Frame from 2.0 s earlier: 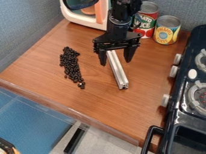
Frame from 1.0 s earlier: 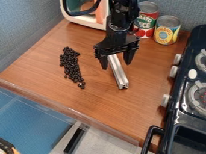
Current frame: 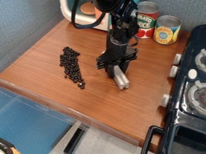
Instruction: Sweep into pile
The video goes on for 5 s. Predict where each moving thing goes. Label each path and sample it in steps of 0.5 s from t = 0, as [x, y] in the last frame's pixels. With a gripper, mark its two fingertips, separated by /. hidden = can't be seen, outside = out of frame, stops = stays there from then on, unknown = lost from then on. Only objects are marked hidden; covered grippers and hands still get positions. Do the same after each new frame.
silver aluminum bar: [116, 68] [114, 72] [112, 76] [111, 80] [102, 93] [94, 95] [91, 98] [86, 93] [82, 90] [82, 86] [79, 78]
black robot gripper: [111, 77]/[123, 74] [111, 81]/[120, 76] [110, 86]/[117, 79] [110, 90]/[114, 82] [101, 103]/[105, 94] [93, 106]/[95, 96] [92, 108]/[94, 99] [87, 103]/[89, 94] [83, 99]/[85, 90] [84, 95]/[85, 86] [81, 87]/[82, 78]

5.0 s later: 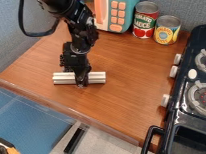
silver aluminum bar: [79, 78] [75, 75] [73, 71] [70, 67] [68, 63] [67, 60] [65, 57] [65, 55] [65, 54] [67, 53] [78, 46]
black beans: [71, 63] [71, 62] [71, 60] [70, 57] [69, 55] [68, 53] [68, 51] stops
black robot gripper: [81, 87]/[82, 78] [78, 84]/[79, 75] [75, 80]/[76, 72] [73, 75]/[74, 67] [71, 71]/[72, 63] [70, 68]/[70, 60] [68, 64]/[69, 57] [68, 62]/[68, 55] [68, 61]/[68, 54] [70, 61]/[70, 54] [80, 53]/[82, 47]

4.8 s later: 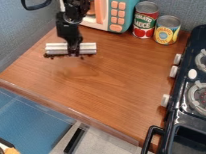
silver aluminum bar: [71, 49] [89, 41] [97, 42] [100, 44] [102, 47] [102, 50] [99, 50] [94, 51] [89, 53] [82, 55] [74, 57]
black beans: [68, 50] [68, 50] [68, 50] [68, 50] [68, 50] [68, 50] [67, 50] [67, 50] [66, 50] [63, 51] [58, 53]
black robot gripper: [73, 56]/[74, 49] [89, 49]/[94, 43] [95, 49]/[103, 44] [98, 50]/[107, 46] [99, 53]/[109, 49] [99, 55]/[109, 52] [96, 55]/[106, 52] [91, 57]/[100, 54] [86, 59]/[96, 55] [80, 61]/[89, 57] [71, 64]/[81, 60]

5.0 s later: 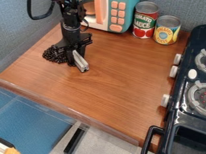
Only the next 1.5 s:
silver aluminum bar: [74, 57] [74, 56] [81, 48] [87, 44]
black robot gripper: [71, 64]/[81, 60] [71, 62]/[81, 58] [79, 54]/[89, 51] [85, 51]/[95, 47]

